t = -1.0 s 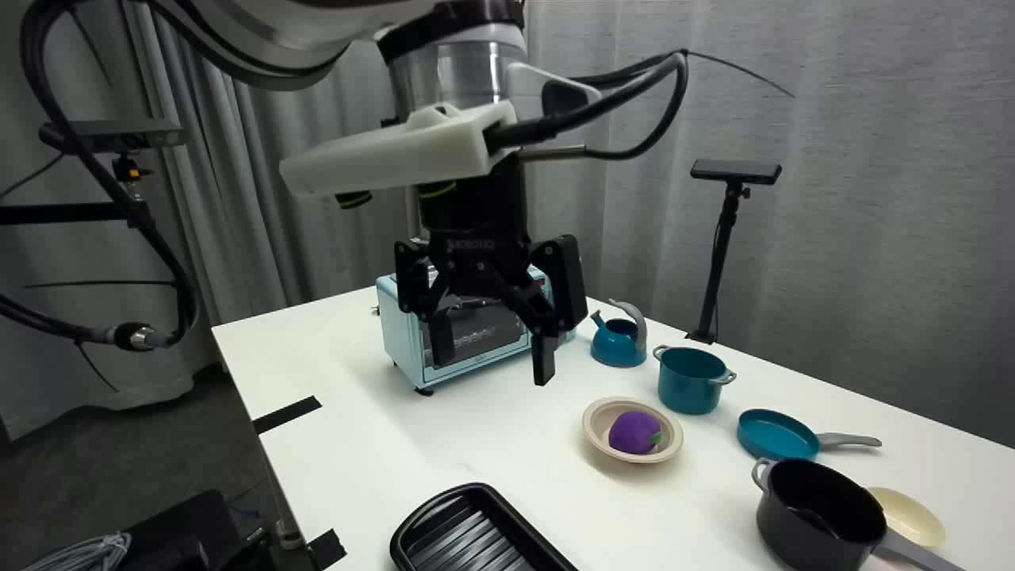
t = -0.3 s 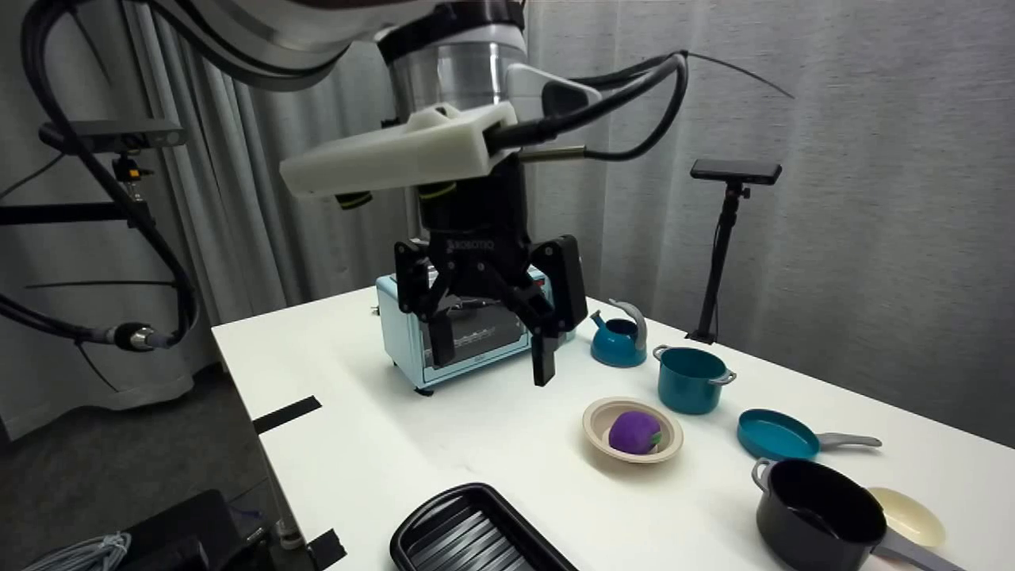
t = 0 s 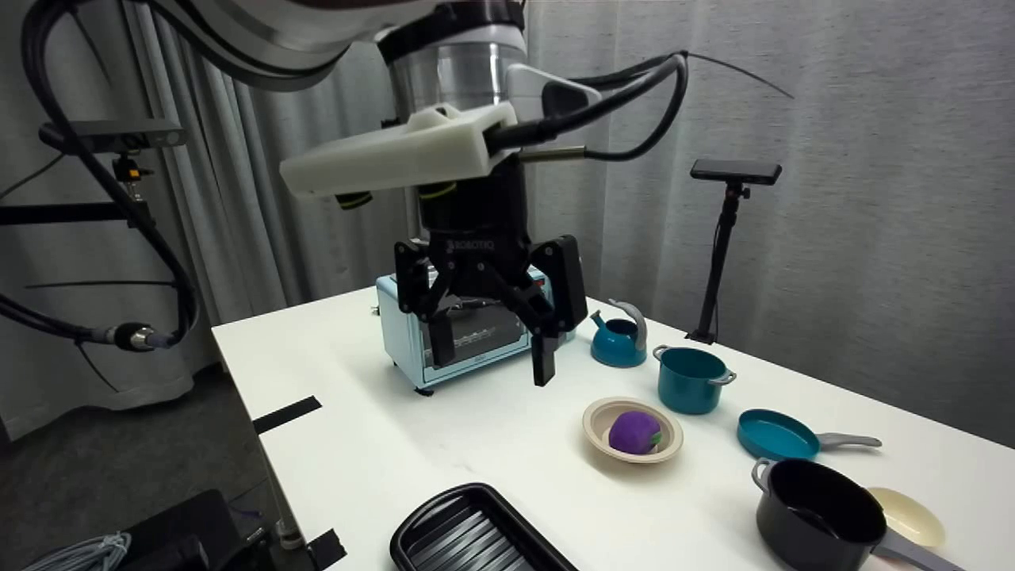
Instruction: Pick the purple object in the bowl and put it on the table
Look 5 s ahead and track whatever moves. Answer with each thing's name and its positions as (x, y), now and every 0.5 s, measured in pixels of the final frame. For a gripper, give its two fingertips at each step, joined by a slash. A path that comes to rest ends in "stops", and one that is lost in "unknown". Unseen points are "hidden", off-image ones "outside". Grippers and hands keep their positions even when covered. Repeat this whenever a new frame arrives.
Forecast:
purple plush eggplant: (634, 433) (634, 433) (634, 433) (634, 433) (634, 433) (634, 433) (633, 435) (648, 398) (663, 362) (646, 399) (639, 482)
gripper: (545, 380)/(451, 364) (568, 367)/(474, 355) (650, 324)/(564, 320) (652, 360)/(586, 357) (650, 399)/(594, 395) (663, 416)/(610, 411) (656, 434)/(626, 430) (665, 400)/(652, 399) (682, 362)/(669, 361) (668, 399)/(654, 397) (661, 482)/(645, 477)

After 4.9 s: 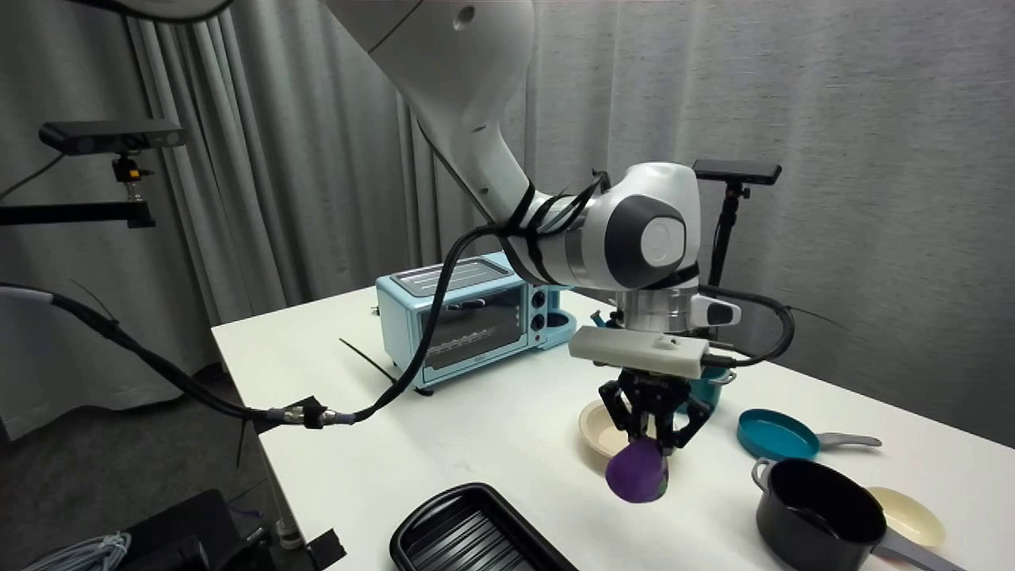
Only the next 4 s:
purple plush eggplant: (638, 471) (649, 550) (678, 568) hidden (679, 569) stops
gripper: (660, 470)/(645, 465) (675, 557)/(659, 548) outside/(666, 557) (764, 507)/(678, 471) (773, 451)/(686, 419) stops

